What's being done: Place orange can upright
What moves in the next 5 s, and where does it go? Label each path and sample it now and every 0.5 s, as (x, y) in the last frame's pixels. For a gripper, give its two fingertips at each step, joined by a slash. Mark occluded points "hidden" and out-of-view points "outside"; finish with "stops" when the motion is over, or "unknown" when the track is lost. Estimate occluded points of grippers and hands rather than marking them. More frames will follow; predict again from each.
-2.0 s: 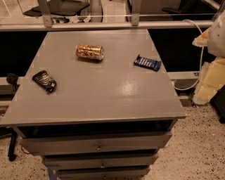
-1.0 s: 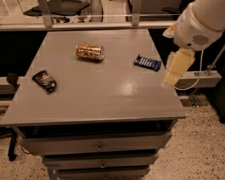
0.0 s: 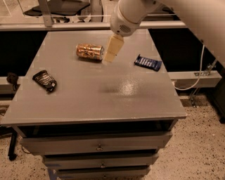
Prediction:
orange can: (90, 52) (90, 52) (90, 52) (90, 52) (90, 52) (90, 52) (91, 51) (91, 49) (92, 50) (93, 53) (95, 54)
robot gripper: (106, 64)/(105, 59) (92, 61)/(92, 57) (85, 62)/(86, 56) (82, 63)/(83, 54) (82, 62)/(84, 52) (82, 61)/(84, 49) (83, 59)/(85, 47) (82, 56)/(84, 45) stops

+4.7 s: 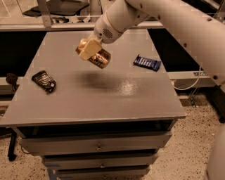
orange can: (94, 53) (95, 54) (94, 53) (91, 54) (91, 59) (93, 63) (96, 67) (99, 70) stops
robot gripper: (82, 58)/(84, 45) (83, 57)/(85, 44) (81, 54)/(84, 42) (79, 54)/(83, 42) (81, 58)/(84, 46) (84, 63)/(87, 51) (88, 68)/(91, 55) (92, 71)/(95, 58) (93, 72)/(96, 59) (99, 74)/(103, 58) (117, 78)/(121, 56)

